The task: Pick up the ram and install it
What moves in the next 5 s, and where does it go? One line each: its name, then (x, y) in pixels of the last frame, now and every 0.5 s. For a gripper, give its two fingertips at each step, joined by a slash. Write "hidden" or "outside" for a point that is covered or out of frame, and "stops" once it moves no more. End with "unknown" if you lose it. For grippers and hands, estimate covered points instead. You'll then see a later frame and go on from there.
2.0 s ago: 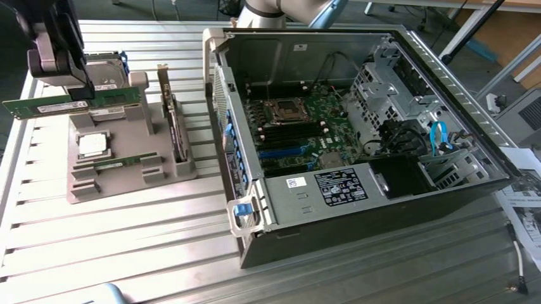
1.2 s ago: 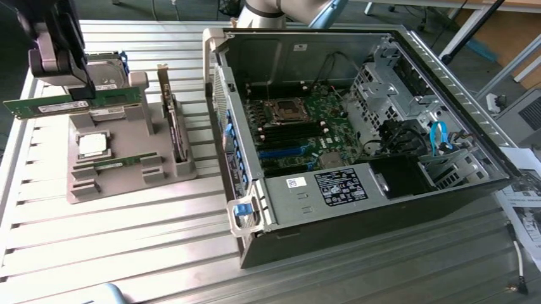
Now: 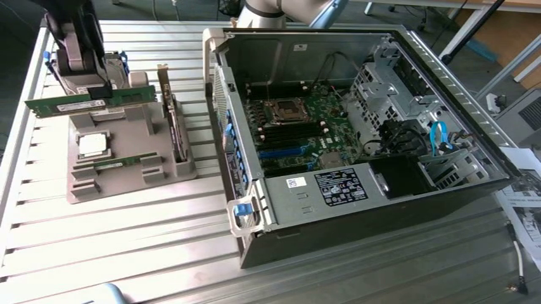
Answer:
green RAM stick: (91, 101) (104, 100) (114, 100) (123, 99) (132, 99) (141, 98) (150, 97) (158, 97) (165, 97) (173, 96) (184, 96)
gripper: (82, 109)/(81, 110) (90, 110)/(89, 110) (98, 110)/(98, 111) (106, 110)/(106, 111) (114, 110)/(114, 111) (123, 111)/(122, 112) (130, 111)/(129, 112) (136, 111)/(136, 112) (144, 111)/(143, 112) (151, 112)/(151, 112) (160, 112)/(160, 113)

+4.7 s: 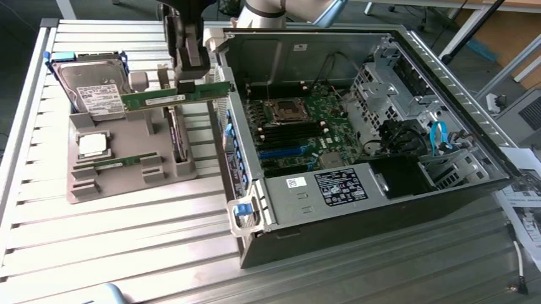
green RAM stick: (177, 96) (188, 96) (199, 95) (210, 94) (220, 94) (229, 93) (240, 93) (249, 92) (256, 91) (267, 91) (279, 90)
gripper: (155, 112)/(154, 113) (165, 112)/(165, 113) (175, 112)/(175, 113) (185, 113)/(185, 114) (196, 113)/(196, 114) (205, 113)/(205, 114) (214, 114)/(214, 114) (224, 114)/(224, 115) (233, 114)/(234, 115) (244, 115)/(244, 116) (256, 115)/(256, 116)

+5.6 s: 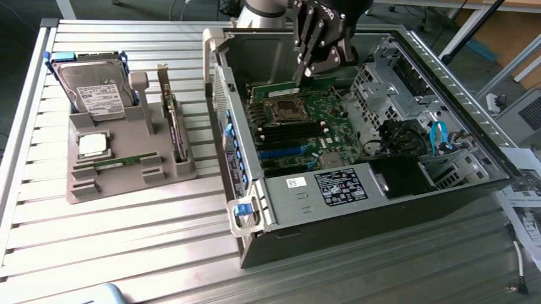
green RAM stick: (292, 89) (301, 89) (309, 88) (317, 88) (322, 88) stops
gripper: (271, 116)/(271, 117) (281, 116)/(281, 117) (291, 117)/(291, 117) (301, 117)/(301, 118) (307, 117)/(307, 118) stops

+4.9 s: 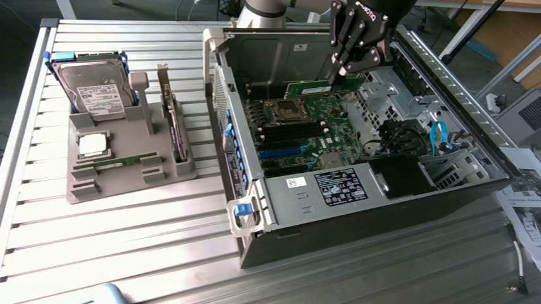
green RAM stick: (326, 88) (325, 87) (324, 86) (323, 85) (322, 84) (320, 82) stops

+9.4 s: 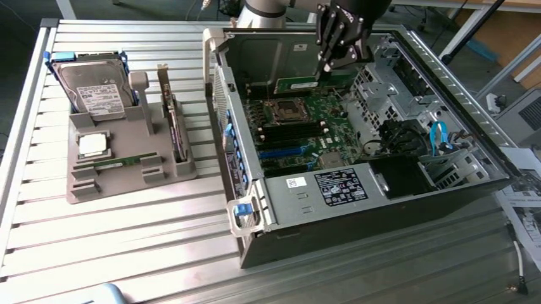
green RAM stick: (313, 84) (312, 87) (311, 91) (310, 94) (309, 98) (309, 98) (310, 98) (310, 97) (311, 97) (311, 98) (309, 102)
gripper: (304, 115)/(304, 115) (302, 120)/(303, 121) (301, 126)/(301, 127) (300, 130)/(300, 130) (300, 130)/(300, 131) (300, 130)/(300, 131) (300, 130)/(300, 131) (303, 130)/(303, 131) (304, 130)/(304, 131) (304, 131)/(304, 132) (303, 136)/(303, 136)

